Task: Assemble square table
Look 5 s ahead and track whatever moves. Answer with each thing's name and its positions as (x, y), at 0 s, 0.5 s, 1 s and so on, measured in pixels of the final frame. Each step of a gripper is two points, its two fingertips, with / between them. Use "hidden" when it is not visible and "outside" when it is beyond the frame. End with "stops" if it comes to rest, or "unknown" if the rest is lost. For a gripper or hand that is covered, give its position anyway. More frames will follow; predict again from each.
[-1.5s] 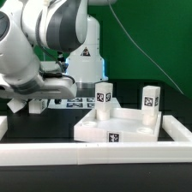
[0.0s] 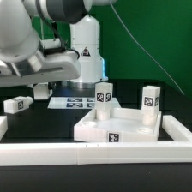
white table leg: (42, 91) (41, 89) (40, 87) (38, 86) (38, 85) (41, 85) (68, 81) (80, 82) (113, 83) (118, 84) (132, 87)
gripper: (38, 90)/(49, 89) (35, 92)/(47, 90) (37, 85)/(50, 83) (34, 85)/(47, 84) (26, 84)/(40, 85) (34, 83)/(49, 83) (57, 80)/(72, 80) (72, 79)/(88, 79) (105, 81)/(121, 81) (110, 82)/(126, 81) (125, 85)/(141, 84)

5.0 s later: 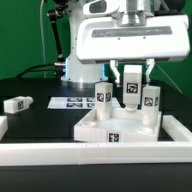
white table leg: (132, 87) (137, 91) (141, 95) (146, 101) (148, 106) (147, 110) (147, 112) stops
gripper: (125, 85)/(141, 84) (128, 88)/(143, 88) (135, 94)/(150, 94) (139, 98)/(155, 98) (140, 103)/(155, 103) (140, 107)/(154, 107) (140, 109)/(155, 110) (131, 110)/(163, 111) (130, 110)/(163, 111) (126, 99)/(160, 99) (125, 106)/(159, 105)

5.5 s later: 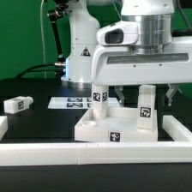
white table leg: (145, 112) (145, 112) (144, 112) (145, 112) (154, 112) (155, 113) (157, 113) stops
white square tabletop: (117, 125) (117, 125) (116, 125) (117, 126) (122, 127) (124, 127) (126, 127) stops
gripper: (129, 106)/(163, 104) (130, 106)/(158, 105) (136, 105)/(152, 105) (138, 105)/(152, 107) (146, 104)/(156, 108) (151, 103)/(156, 108) (152, 102)/(158, 110) (149, 101)/(167, 111) (145, 102)/(172, 110) (144, 104)/(178, 107) (142, 105)/(175, 106)

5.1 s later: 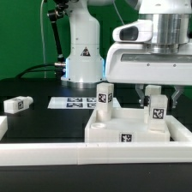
white table leg: (158, 113) (157, 113) (159, 114) (161, 114) (164, 115) (168, 114) stops
white square tabletop: (127, 127) (126, 127) (128, 127) (130, 128) (132, 128) (134, 129) stops
gripper: (145, 105)/(171, 106) (150, 105)/(166, 106) (153, 105)/(167, 108) (155, 105)/(166, 109) (159, 105)/(166, 109) (167, 106)/(168, 109) (170, 106)/(169, 110) (169, 105)/(170, 112) (163, 107)/(176, 113) (157, 107)/(185, 112) (152, 108)/(186, 111)

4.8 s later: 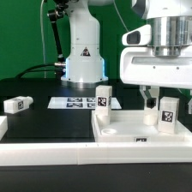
gripper: (154, 107)/(186, 111) (151, 108)/(185, 110) (160, 109)/(175, 110) (161, 108)/(175, 110) (165, 108)/(174, 111) (170, 108)/(174, 111) (173, 108)/(172, 112) (173, 108)/(173, 113) (167, 107)/(179, 113) (159, 107)/(186, 112) (153, 108)/(186, 111)

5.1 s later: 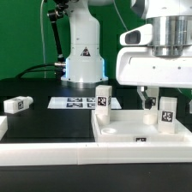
white table leg: (167, 115) (167, 115) (166, 115) (166, 115) (168, 115) (168, 115) (165, 115) (162, 115) (160, 115) stops
white square tabletop: (135, 129) (135, 129) (134, 129) (135, 129) (135, 129) (135, 129) (132, 127) (130, 127) stops
gripper: (151, 108)/(186, 111) (156, 109)/(179, 110) (160, 109)/(175, 110) (161, 108)/(174, 111) (163, 108)/(171, 111) (166, 108)/(170, 111) (166, 108)/(165, 110) (166, 108)/(164, 110) (158, 99)/(165, 103) (156, 97)/(164, 101) (139, 94)/(154, 96)

